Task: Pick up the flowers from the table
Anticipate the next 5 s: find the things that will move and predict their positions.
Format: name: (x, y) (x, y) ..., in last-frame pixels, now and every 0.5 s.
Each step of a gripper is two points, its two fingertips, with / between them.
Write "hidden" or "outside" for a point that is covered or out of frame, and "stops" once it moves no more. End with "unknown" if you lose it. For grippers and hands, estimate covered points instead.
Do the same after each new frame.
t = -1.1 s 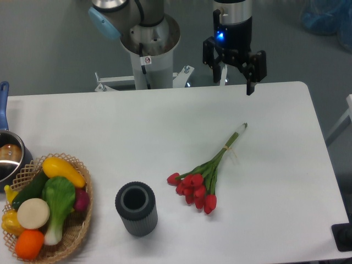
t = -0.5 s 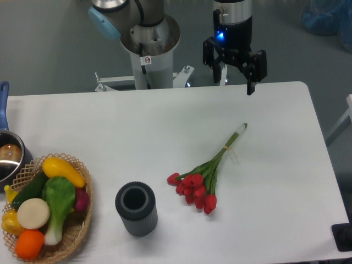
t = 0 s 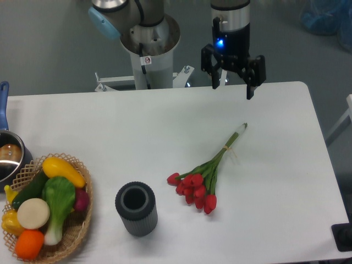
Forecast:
red tulip bouquet: (205, 175) (205, 175) (205, 175) (205, 175) (205, 175) (205, 175) (206, 175) (207, 176) (207, 177) (210, 181) (211, 188)
gripper: (249, 96)/(218, 87) (242, 114)/(213, 102) (244, 140)/(217, 126) (243, 153)/(218, 138) (240, 161)/(217, 145) (237, 164)/(214, 148) (233, 165)/(212, 149) (226, 162)/(215, 154) (224, 160)/(220, 157) (229, 166)/(225, 163) (234, 169)/(229, 166)

